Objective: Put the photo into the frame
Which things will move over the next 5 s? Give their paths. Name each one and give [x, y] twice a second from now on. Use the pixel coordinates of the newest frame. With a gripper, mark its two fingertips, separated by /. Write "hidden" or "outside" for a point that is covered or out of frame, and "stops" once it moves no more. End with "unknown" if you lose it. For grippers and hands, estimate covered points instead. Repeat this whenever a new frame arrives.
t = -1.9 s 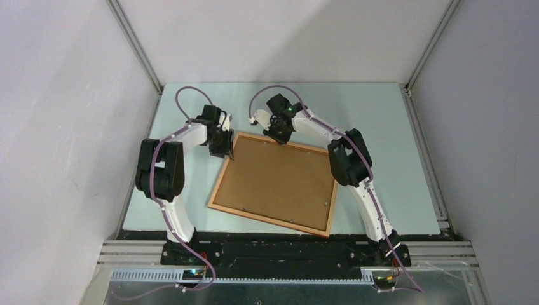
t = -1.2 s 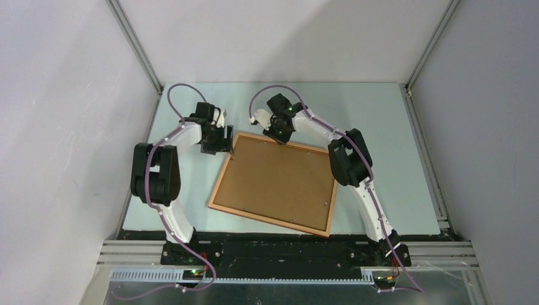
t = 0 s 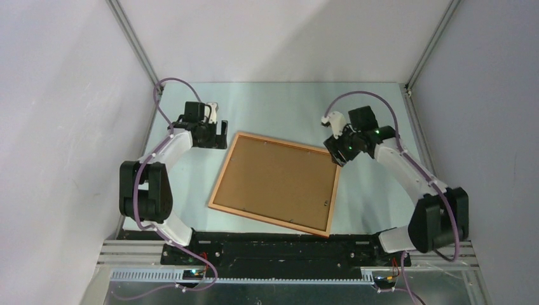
wooden picture frame with photo: [279, 181] [279, 181] [279, 181] [279, 181] [279, 181] [280, 181] [291, 173] stops
robot's left gripper: [204, 145]/[225, 146] [205, 140]/[226, 142] [204, 141]/[226, 143] [203, 141]/[224, 143] [201, 141]/[223, 143] [209, 146]/[230, 149] [215, 152]/[234, 154] [216, 153]/[235, 154] [224, 154]/[242, 155] [232, 152]/[243, 152] [238, 152]/[243, 152]
robot's right gripper: [333, 161]/[343, 151] [350, 175]/[362, 169] [348, 180]/[360, 176] [337, 174]/[347, 173] [335, 170]/[340, 170] [336, 163]/[339, 163] [342, 150]/[345, 151] stops

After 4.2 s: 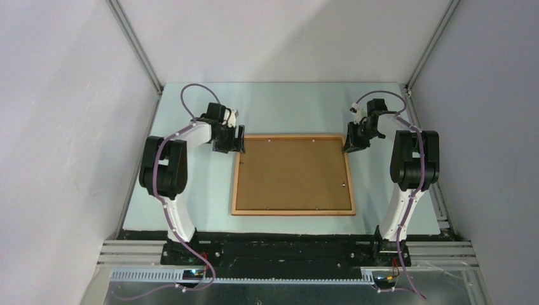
robot's left gripper: [228, 152]/[244, 152] [234, 152]/[243, 152] [241, 152]/[242, 152] stops
robot's right gripper: [345, 151]/[347, 151] [346, 152]/[348, 152] [346, 152]/[349, 152] [345, 151]/[353, 152] [347, 165]/[357, 165] [342, 181]/[352, 178] [343, 185]/[354, 182] stops

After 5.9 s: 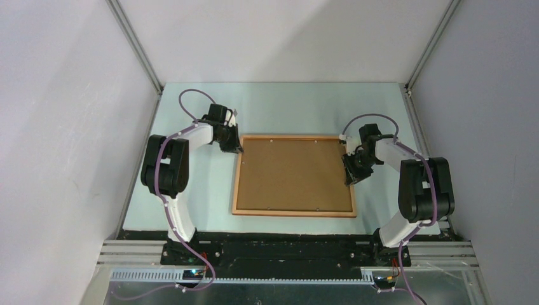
robot's left gripper: [243, 152]/[243, 152] [243, 152]/[243, 152] [243, 152]/[243, 152] [243, 152]/[243, 152] [240, 153]/[244, 152] [229, 152]/[245, 151] [216, 135]/[238, 135] [204, 127]/[228, 130] [208, 141]/[230, 150] [209, 144]/[231, 154] [208, 146]/[229, 156]
robot's right gripper: [348, 184]/[352, 183] [348, 184]/[352, 182] [346, 184]/[352, 180] [343, 172]/[351, 167] [346, 153]/[358, 145] [362, 137]/[390, 128] [366, 143]/[394, 137] [353, 157]/[376, 146] [328, 197]/[340, 177] [317, 215]/[322, 194] [311, 221]/[312, 203]

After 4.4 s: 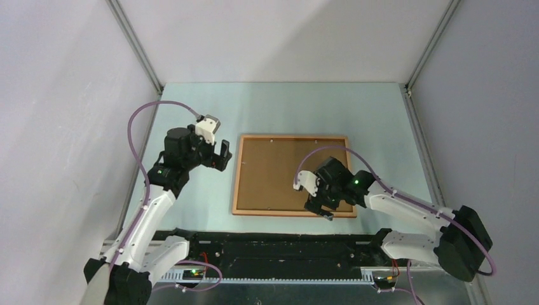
wooden picture frame with photo: [294, 174] [294, 174] [294, 174] [294, 172] [293, 163] [296, 154] [302, 151] [303, 150] [302, 148] [295, 150] [286, 153]
robot's left gripper: [209, 144]/[231, 154] [208, 146]/[229, 156] [208, 147]/[229, 157] [209, 146]/[230, 158] [231, 147]/[246, 169] [267, 146]/[272, 173] [282, 145]/[285, 172] [286, 148]/[287, 166] [286, 153]/[286, 159] [278, 155]/[278, 161] [267, 153]/[267, 158]
robot's right gripper: [319, 214]/[323, 193] [311, 221]/[312, 202] [312, 218]/[313, 207] [311, 214]/[311, 213] [306, 192]/[306, 191] [309, 172]/[309, 171] [315, 164]/[315, 163] [317, 162]/[318, 162] [318, 160]/[319, 159] [329, 154]/[336, 142] [340, 165]/[353, 147]

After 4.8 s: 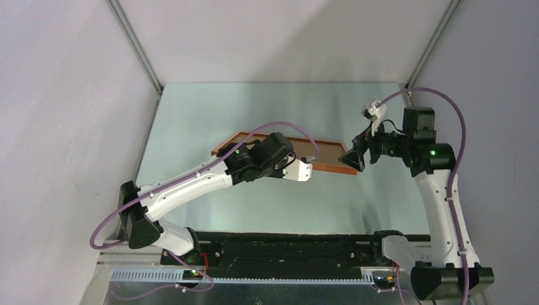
wooden picture frame with photo: [287, 152] [283, 153] [278, 154] [274, 154] [270, 153] [269, 152] [271, 151] [272, 151] stops
robot's left gripper: [270, 156]/[270, 162] [261, 149]/[261, 154] [255, 148]/[255, 154] [253, 149]/[253, 154] [248, 149]/[249, 154] [249, 147]/[250, 153] [253, 145]/[253, 151] [254, 145]/[254, 150] [255, 146]/[255, 151] [256, 143]/[256, 149] [259, 140]/[259, 146]
robot's right gripper: [339, 158]/[351, 142] [342, 171]/[354, 151] [339, 172]/[348, 153] [328, 173]/[336, 154] [327, 165]/[332, 152] [326, 167]/[333, 150] [329, 164]/[336, 147] [336, 165]/[343, 147] [328, 157]/[334, 139] [326, 151]/[328, 142] [329, 146]/[330, 139]

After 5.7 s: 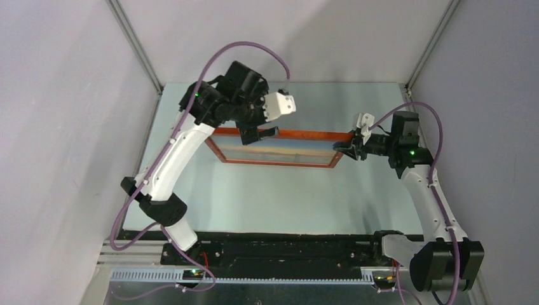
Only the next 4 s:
wooden picture frame with photo: [277, 147] [282, 138] [286, 133] [289, 133] [294, 139] [299, 143] [304, 143] stops
robot's left gripper: [253, 107]/[260, 136] [206, 94]/[224, 119] [206, 109]/[223, 131] [209, 113]/[226, 134] [214, 113]/[230, 133] [218, 115]/[235, 134] [229, 112]/[248, 122] [244, 122]/[261, 124] [254, 130]/[269, 129]
robot's right gripper: [334, 147]/[335, 141] [337, 142]/[339, 137] [336, 133]/[338, 131] [338, 132]/[340, 132] [345, 138]/[346, 140] [351, 142]/[351, 144] [356, 144]/[357, 147] stops

